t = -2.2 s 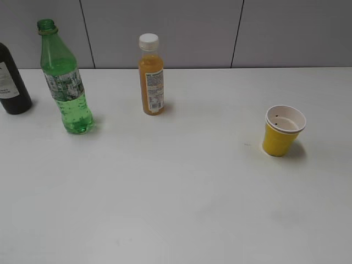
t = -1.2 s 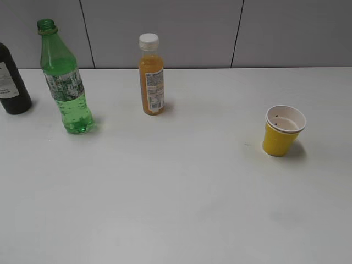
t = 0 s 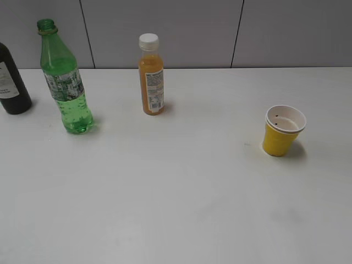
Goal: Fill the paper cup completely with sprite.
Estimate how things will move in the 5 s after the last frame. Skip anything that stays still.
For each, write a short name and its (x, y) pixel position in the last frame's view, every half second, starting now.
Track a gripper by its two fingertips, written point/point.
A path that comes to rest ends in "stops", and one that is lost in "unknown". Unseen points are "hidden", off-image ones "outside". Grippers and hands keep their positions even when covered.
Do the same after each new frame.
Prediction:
yellow paper cup: (283, 131) (283, 131) (283, 131) (283, 131) (283, 131) (283, 130) (283, 129) (282, 126) (279, 123) (242, 130) (198, 138)
robot's right gripper: outside outside (326, 124)/outside (301, 159)/(336, 154) (285, 152)/(319, 149) (274, 143)/(306, 141) (266, 131)/(296, 128) (262, 129)/(288, 127) (261, 129)/(280, 127) (220, 128)/(233, 115) (155, 146)/(163, 127)

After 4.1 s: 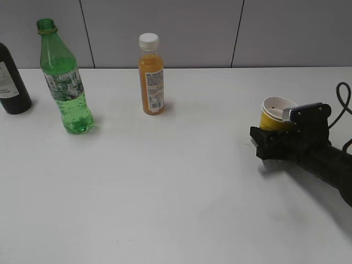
yellow paper cup: (278, 123) (234, 131) (191, 140) (155, 147) (154, 153) stops
robot's right gripper: (260, 127)/(279, 123) (209, 132)/(221, 117) (148, 150)/(155, 130) (134, 161)/(142, 143) (135, 165)/(144, 146) (142, 172)/(154, 146) (190, 153)/(202, 130) (244, 92)/(269, 79) (308, 79)/(341, 79) (333, 78)/outside outside

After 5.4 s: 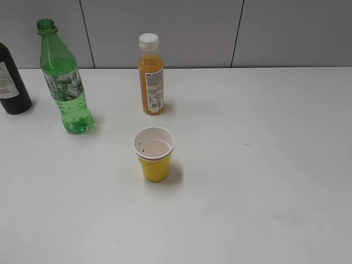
robot's left gripper: outside outside outside outside outside outside outside outside outside outside outside/(16, 70)

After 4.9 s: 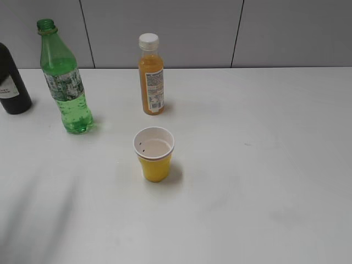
green Sprite bottle: (65, 79) (65, 79) (65, 79) (65, 79) (65, 79) (65, 79) (64, 77) (63, 77) (53, 68) (57, 74) (61, 86)
robot's left gripper: outside (5, 75)/(39, 82) (21, 87)/(59, 96) (41, 80)/(75, 87) (52, 75)/(84, 81) (63, 74)/(93, 78) (65, 82)/(90, 86) (67, 82)/(88, 85) (49, 74)/(72, 75) (51, 78)/(77, 86) (50, 73)/(74, 89)

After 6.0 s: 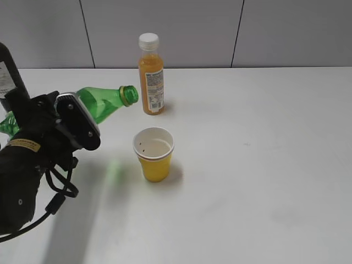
green Sprite bottle: (64, 111) (65, 116) (65, 117) (64, 117) (64, 118) (64, 118) (64, 118) (63, 118) (62, 118) (63, 117) (67, 113)
robot's left gripper: (56, 96)/(71, 117) (57, 97)/(68, 120) (58, 97)/(67, 120) (58, 97)/(66, 120) (57, 97)/(64, 120) (58, 97)/(64, 120) (57, 96)/(62, 120) (57, 96)/(60, 119) (57, 95)/(60, 119) (57, 95)/(60, 118) (61, 94)/(73, 117)

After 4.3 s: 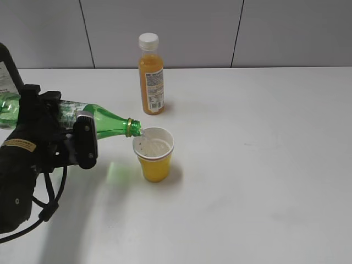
green Sprite bottle: (62, 118) (66, 116) (68, 108) (69, 113) (55, 95) (60, 70) (63, 73) (66, 78) stops
robot's left gripper: (57, 95)/(60, 118) (59, 94)/(67, 118) (59, 95)/(78, 115) (62, 94)/(74, 116) (54, 92)/(75, 110) (57, 71)/(81, 77) (62, 70)/(84, 72) (69, 83)/(90, 85) (52, 80)/(85, 83) (19, 92)/(56, 96) outside/(30, 117)

